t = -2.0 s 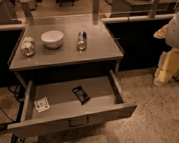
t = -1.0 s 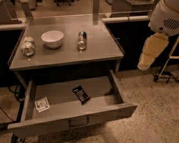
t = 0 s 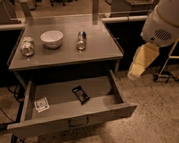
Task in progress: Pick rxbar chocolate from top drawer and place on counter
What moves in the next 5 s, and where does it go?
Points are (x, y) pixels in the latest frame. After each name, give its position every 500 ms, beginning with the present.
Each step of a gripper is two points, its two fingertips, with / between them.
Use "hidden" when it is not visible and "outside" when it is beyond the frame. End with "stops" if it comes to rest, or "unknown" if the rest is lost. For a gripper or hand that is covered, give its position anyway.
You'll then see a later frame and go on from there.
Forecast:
robot gripper with yellow fingers: (133, 78)/(141, 35) (125, 90)/(135, 48) (122, 92)/(132, 51) (107, 96)/(115, 57) (103, 98)/(110, 59) (96, 101)/(105, 65) (85, 108)/(95, 75) (80, 108)/(91, 77) (76, 108)/(86, 78) (73, 110)/(84, 80) (72, 109)/(84, 80)

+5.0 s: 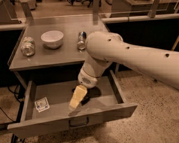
robot gripper with yellow fingers: (72, 109)/(84, 80) (72, 104)/(86, 77) (72, 101)/(87, 77) (70, 102)/(86, 78) (69, 102)/(86, 79) (70, 102)/(87, 80) (71, 102)/(88, 81) (71, 103)/(89, 83) (71, 104)/(90, 84) (71, 104)/(91, 85) (72, 101)/(92, 85)

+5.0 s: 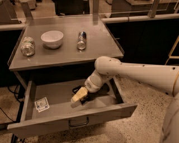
robot gripper with yellow fingers: (72, 101)/(92, 85) (72, 101)/(92, 86) (70, 101)/(91, 87) (70, 102)/(90, 88) (70, 102)/(91, 88) (71, 101)/(91, 88) (72, 101)/(90, 89) (78, 98)/(87, 93) (81, 97)/(84, 94) stops

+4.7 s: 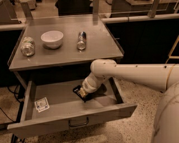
black rxbar chocolate bar: (82, 94) (80, 95) (78, 96) (77, 96) (79, 93) (81, 89) (84, 86) (88, 84) (91, 83) (95, 74) (98, 68)
robot gripper with yellow fingers: (83, 96)/(84, 94) (82, 96)/(84, 94) (82, 96)/(84, 94) (82, 95)/(84, 93) (84, 92)/(86, 90) (86, 89)/(88, 87) (89, 85)/(91, 83) (93, 83)/(95, 81) (95, 81)/(97, 79) (99, 71)/(101, 69) (103, 65)/(105, 63)

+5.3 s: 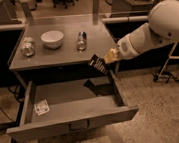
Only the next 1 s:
black rxbar chocolate bar: (100, 65) (103, 90) (103, 90)
robot gripper with yellow fingers: (105, 62)/(107, 60) (104, 44)/(105, 41) (102, 40)/(103, 38)

